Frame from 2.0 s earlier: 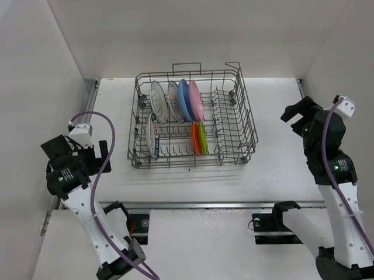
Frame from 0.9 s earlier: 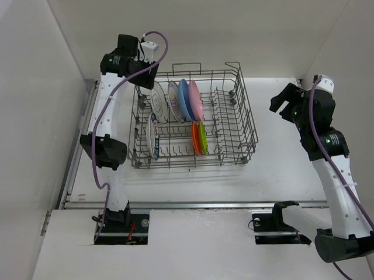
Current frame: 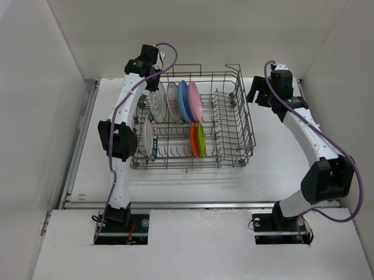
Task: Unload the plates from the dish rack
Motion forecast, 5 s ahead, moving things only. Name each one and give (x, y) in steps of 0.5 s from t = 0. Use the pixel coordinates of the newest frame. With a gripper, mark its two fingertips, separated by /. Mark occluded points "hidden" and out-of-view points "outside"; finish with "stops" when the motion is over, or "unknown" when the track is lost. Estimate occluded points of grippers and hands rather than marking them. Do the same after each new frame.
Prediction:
white plate with thin dark rings: (158, 101) (152, 78) (128, 105) (109, 127) (112, 133) (117, 138) stops
white plate with teal lettered rim: (151, 137) (151, 137) (151, 137) (151, 137) (151, 137) (151, 137) (151, 137) (151, 137) (150, 137) (148, 131) (146, 112)
robot's left gripper: (151, 89)/(153, 90) (142, 65)/(144, 66) (75, 72)/(78, 71) (94, 123)/(96, 122) (97, 134)/(100, 132) (93, 134)/(104, 129) (140, 91)/(161, 98) (144, 110)/(161, 122) (146, 119)/(148, 120) (146, 110)/(149, 112) (136, 92)/(138, 93)
robot's right gripper: (247, 96)/(263, 99) (246, 90)/(263, 93) (231, 72)/(249, 73) (189, 94)/(203, 89) (188, 101)/(203, 96) (193, 101)/(208, 96) (199, 107)/(214, 102) (208, 114)/(224, 110) (214, 122)/(230, 119) (216, 121)/(233, 119) (213, 110)/(230, 108)

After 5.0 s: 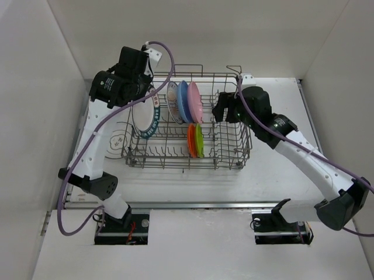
grey wire dish rack: (189, 120) (189, 120) (189, 120) (189, 120) (188, 120) (187, 118) (196, 118) (205, 117) (205, 117) (204, 117) (202, 117)
white plate with teal lettered rim: (146, 111) (94, 109) (107, 131) (114, 137) (117, 137) (119, 135) stops
white plate with orange sunburst: (175, 103) (175, 103) (175, 103) (175, 103) (174, 102) (174, 101) (181, 100) (189, 100) (188, 99) (186, 97) (179, 93)
blue plate: (185, 102) (185, 102) (185, 102) (185, 102) (184, 102) (183, 100) (190, 100) (198, 99) stops
pink plate: (195, 103) (195, 103) (195, 103) (195, 103) (194, 102) (193, 101) (200, 100) (208, 99) stops
small lime green plate: (199, 141) (199, 141) (199, 141) (199, 141) (198, 140) (198, 138) (205, 137) (214, 136) (214, 136) (213, 137) (210, 137)
small orange plate: (192, 141) (192, 141) (192, 141) (192, 141) (191, 140) (190, 138) (199, 137) (207, 136) (207, 136) (207, 136) (203, 136)
robot's left gripper: (135, 91)/(138, 92) (76, 96)/(79, 96) (92, 121)/(94, 121) (96, 130)/(102, 128) (96, 140)/(107, 137) (99, 138)/(113, 136) (105, 110)/(118, 111) (157, 87)/(174, 94) (171, 94)/(186, 99) (177, 92)/(179, 93) (172, 88)/(174, 88)
robot's right gripper: (213, 110)/(230, 108) (234, 91)/(253, 95) (236, 103)/(253, 107) (232, 108)/(249, 111) (237, 107)/(247, 109) (242, 102)/(242, 102) (251, 100)/(251, 100) (253, 95)/(271, 97) (255, 97)/(274, 100) (251, 103)/(268, 105) (255, 103)/(263, 104)

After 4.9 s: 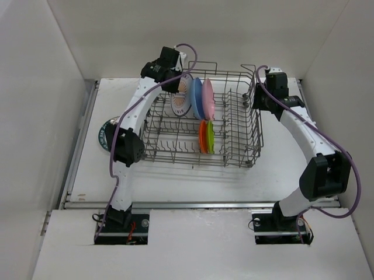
white plate with orange sunburst: (182, 94) (162, 85) (119, 92) (114, 126) (115, 135) (120, 134) stops
blue plate: (198, 99) (198, 99) (198, 99) (198, 99) (198, 99) (198, 99) (198, 99) (215, 83) (296, 62) (294, 107) (281, 132)
pink plate: (208, 100) (208, 100) (208, 100) (208, 100) (208, 100) (208, 100) (208, 100) (213, 100) (218, 101) (220, 103) (221, 103)
robot's left gripper: (173, 91)/(176, 91) (161, 73)/(163, 74) (101, 88)/(104, 87) (101, 127)/(103, 126) (97, 143)/(108, 138) (93, 140)/(110, 137) (128, 115)/(146, 116) (146, 123)/(148, 122) (146, 123)/(149, 122) (148, 126)/(150, 125) (148, 127)/(151, 126)
robot's right gripper: (255, 103)/(263, 104) (255, 103)/(263, 104) (252, 87)/(270, 90) (223, 84)/(238, 82) (194, 90)/(204, 87) (188, 93)/(198, 90) (188, 99)/(190, 98) (197, 72)/(199, 72) (275, 55)/(277, 56) (277, 117)/(278, 117) (266, 114)/(279, 119)

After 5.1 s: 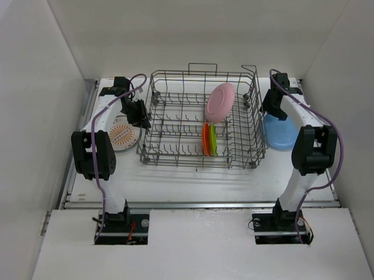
blue plate: (280, 132) (277, 124) (282, 126) stops
pink plate: (221, 103) (221, 103) (219, 103) (229, 90) (283, 53) (314, 91) (291, 124) (282, 125) stops
small lime green plate: (213, 139) (213, 139) (214, 140) (215, 141) (215, 141) (215, 141) (215, 141) (215, 141) (215, 141) (215, 140) (215, 123)
robot's right gripper: (266, 113)/(279, 119) (244, 64)/(259, 70) (223, 95)/(236, 99) (217, 89)/(217, 89) (274, 39)/(275, 39) (289, 94)/(289, 94) (279, 106)/(279, 106) (272, 95)/(285, 103) (226, 94)/(238, 94) (210, 136)/(211, 135) (209, 128)/(211, 128)

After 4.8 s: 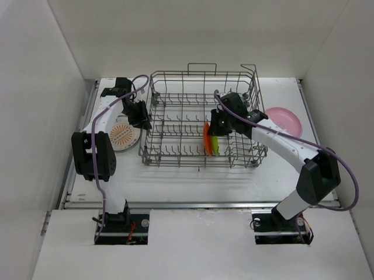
grey wire dish rack: (203, 118) (202, 107) stops
small lime green plate: (214, 139) (217, 103) (214, 156) (210, 179) (207, 180) stops
small orange plate: (207, 139) (205, 125) (204, 125) (204, 124) (204, 124) (204, 124) (204, 125) (203, 125) (202, 125) (199, 122) (196, 103)
robot's left gripper: (148, 128)/(151, 128) (148, 116)/(150, 115) (147, 115)/(150, 114) (145, 115)/(151, 113) (142, 92)/(157, 91) (187, 103)/(203, 113) (198, 119)/(202, 122) (197, 119)/(202, 121) (191, 120)/(203, 126) (192, 118)/(194, 120) (191, 107)/(193, 108)
robot's right gripper: (208, 133)/(210, 133) (211, 101)/(212, 101) (194, 165)/(195, 164) (200, 182)/(201, 182) (174, 173)/(193, 165) (249, 99)/(268, 107) (248, 105)/(264, 110) (248, 104)/(259, 107) (248, 104)/(258, 107) (249, 107)/(260, 110) (249, 107)/(260, 110)

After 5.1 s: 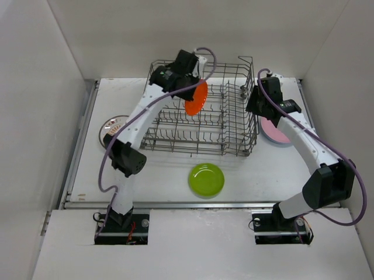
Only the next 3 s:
grey wire dish rack: (199, 107) (199, 107) (199, 107) (199, 104) (198, 102) (201, 99) (203, 99)
small orange plate: (196, 97) (204, 157) (206, 175) (208, 180) stops
robot's left gripper: (188, 96)/(191, 97) (201, 147)/(202, 148) (202, 170)/(203, 171) (199, 163)/(206, 176) (200, 155)/(209, 170) (191, 134)/(202, 149) (106, 109)/(130, 104)
robot's right gripper: (249, 107)/(260, 110) (250, 110)/(261, 113) (251, 111)/(262, 114) (251, 112)/(262, 115) (252, 110)/(261, 111) (256, 103)/(263, 102) (274, 80)/(298, 86)

